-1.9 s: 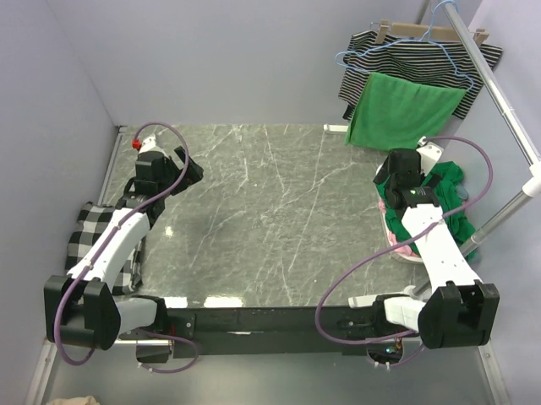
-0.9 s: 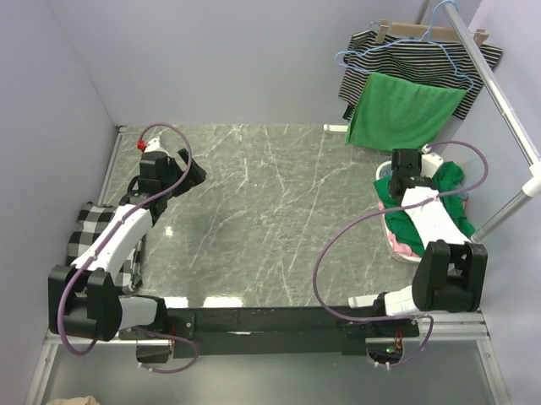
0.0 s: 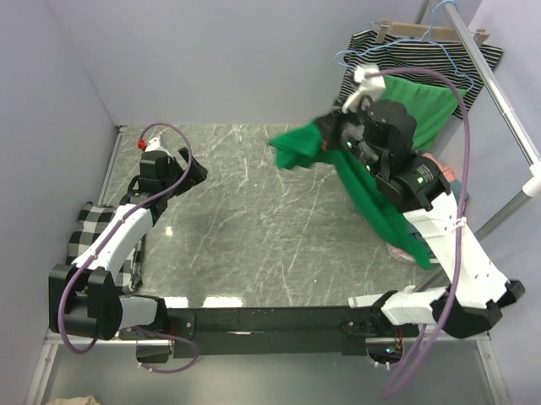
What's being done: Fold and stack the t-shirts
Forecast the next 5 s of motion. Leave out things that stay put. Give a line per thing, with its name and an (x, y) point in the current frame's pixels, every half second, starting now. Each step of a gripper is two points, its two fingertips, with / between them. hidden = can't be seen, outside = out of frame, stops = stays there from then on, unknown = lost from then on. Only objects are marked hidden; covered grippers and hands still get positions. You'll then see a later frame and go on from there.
green t-shirt: (359, 181) (246, 185) (239, 222) (247, 222) (247, 222) (249, 222) (254, 223) (254, 222) (257, 207) (260, 175) (265, 202)
robot's left gripper: (183, 183)/(206, 171) (175, 178)/(198, 164) (169, 180)/(193, 166) (178, 196)/(201, 182) (186, 205)/(207, 191) (189, 201)/(210, 187) (201, 186)/(222, 174) (222, 192)/(222, 192) (215, 171)/(218, 170) (206, 167)/(211, 165) (202, 163)/(205, 162)
robot's right gripper: (317, 118)/(317, 118) (277, 117)/(277, 117) (323, 187)/(334, 187) (287, 181)/(306, 180) (244, 203)/(261, 197) (283, 213)/(303, 213) (296, 208)/(315, 213) (300, 209)/(300, 209) (291, 153)/(291, 153) (284, 64)/(284, 64) (238, 216)/(238, 216)

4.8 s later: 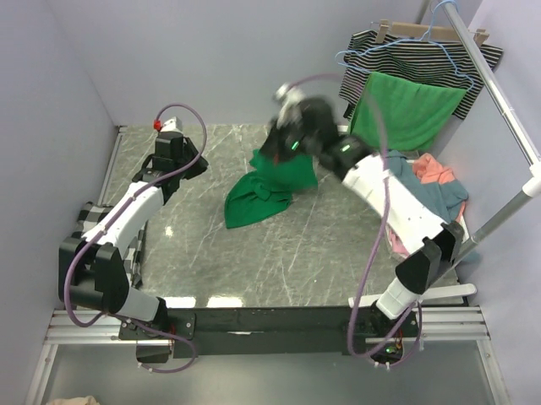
green t-shirt: (269, 186) (257, 233) (257, 234) (257, 234) (261, 235) (261, 235) (267, 212) (259, 201) (237, 204) (275, 200) (236, 209)
robot's left gripper: (203, 164)/(207, 162) (193, 163)/(201, 160) (214, 205)/(220, 202) (235, 223)/(246, 220) (245, 232)/(246, 232) (235, 194)/(235, 194) (232, 170)/(232, 170) (221, 154)/(221, 154) (182, 157)/(182, 157) (258, 162)/(258, 162) (170, 134)/(170, 134)
robot's right gripper: (259, 151)/(259, 151) (231, 242)/(246, 228) (271, 186)/(293, 180) (264, 190)/(283, 187) (268, 192)/(268, 192) (287, 197)/(287, 197) (309, 168)/(309, 168) (308, 145)/(308, 145) (262, 148)/(262, 148) (339, 140)/(339, 140) (255, 118)/(255, 118)

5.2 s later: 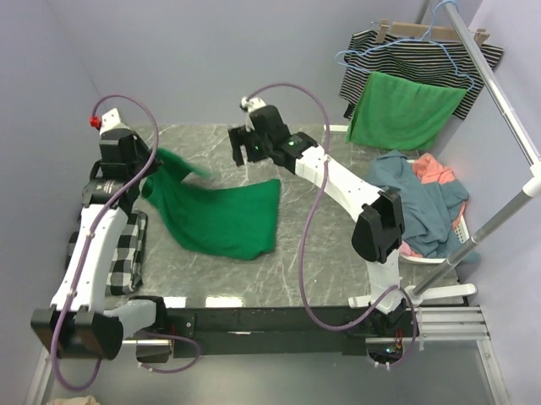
green t-shirt: (215, 213) (212, 218) (211, 219) (211, 219) (211, 219) (227, 187) (236, 190) (239, 234) (241, 233) (241, 224) (241, 222)
robot's left gripper: (154, 155)/(154, 155) (149, 169)/(149, 169) (150, 171)/(150, 171) (151, 172)/(151, 172) (152, 172)/(152, 172) (154, 155)/(154, 155) (133, 142)/(133, 142) (146, 159)/(146, 159) (175, 175)/(175, 175) (160, 168)/(180, 152) (185, 156)/(202, 143)
robot's right gripper: (235, 156)/(257, 148) (274, 164)/(296, 163) (261, 181)/(280, 180) (261, 180)/(276, 181) (270, 181)/(270, 181) (288, 150)/(288, 150) (346, 157)/(346, 157) (348, 157)/(348, 157) (312, 164)/(312, 164) (311, 146)/(330, 149) (286, 162)/(303, 166)

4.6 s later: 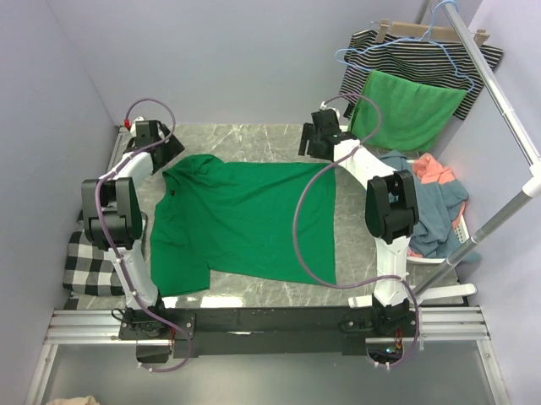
green t-shirt: (241, 222) (241, 222) (241, 221) (241, 221) (241, 221) (242, 221) (236, 203) (236, 203) (235, 203) (239, 210) (243, 217)
robot's left gripper: (160, 165)/(180, 150) (192, 165)/(208, 152) (190, 151)/(206, 138) (183, 151)/(201, 142) (189, 156)/(203, 155) (200, 155)/(200, 155) (159, 113)/(170, 110) (157, 155)/(178, 147) (187, 167)/(208, 158) (184, 216)/(205, 205) (194, 242)/(217, 230)
robot's right gripper: (303, 152)/(322, 155) (285, 173)/(302, 177) (286, 183)/(302, 186) (286, 183)/(303, 186) (286, 183)/(303, 186) (286, 183)/(302, 186) (286, 182)/(302, 185) (286, 184)/(301, 186) (282, 198)/(301, 197) (280, 223)/(298, 221) (278, 237)/(296, 238)

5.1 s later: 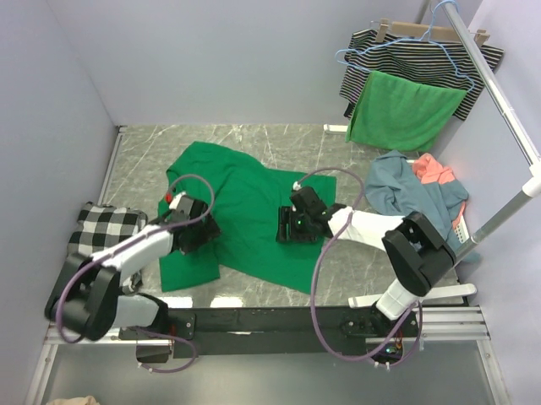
green t-shirt: (243, 219) (247, 236) (246, 236) (246, 236) (246, 236) (246, 236) (245, 235) (242, 230) (239, 224) (236, 230) (234, 239)
robot's left gripper: (197, 247)/(219, 234) (190, 240)/(215, 225) (159, 183)/(183, 169) (161, 157)/(181, 146) (174, 156)/(192, 148) (187, 164)/(198, 160) (195, 165)/(195, 165) (189, 150)/(189, 150) (184, 142)/(184, 142) (177, 180)/(177, 180) (161, 193)/(161, 193)
robot's right gripper: (278, 241)/(295, 241) (305, 222)/(326, 226) (326, 177)/(343, 186) (327, 182)/(343, 191) (326, 184)/(342, 193) (326, 183)/(342, 191) (333, 188)/(333, 188) (334, 172)/(334, 172) (326, 162)/(326, 162) (323, 202)/(323, 202) (341, 210)/(341, 210)

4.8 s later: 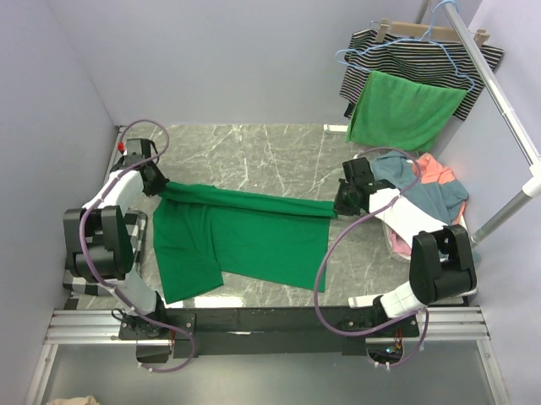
robot's left gripper: (162, 189)/(162, 189) (152, 206)/(169, 195) (155, 182)/(175, 168) (179, 195)/(198, 185) (191, 196)/(192, 195) (189, 181)/(189, 181) (182, 202)/(188, 200) (174, 207)/(194, 196) (174, 194)/(193, 184) (172, 188)/(179, 183) (180, 186)/(180, 186)
robot's right gripper: (337, 211)/(337, 211) (337, 220)/(345, 223) (325, 187)/(340, 192) (309, 191)/(323, 196) (300, 197)/(313, 201) (298, 206)/(308, 209) (299, 215)/(307, 217) stops

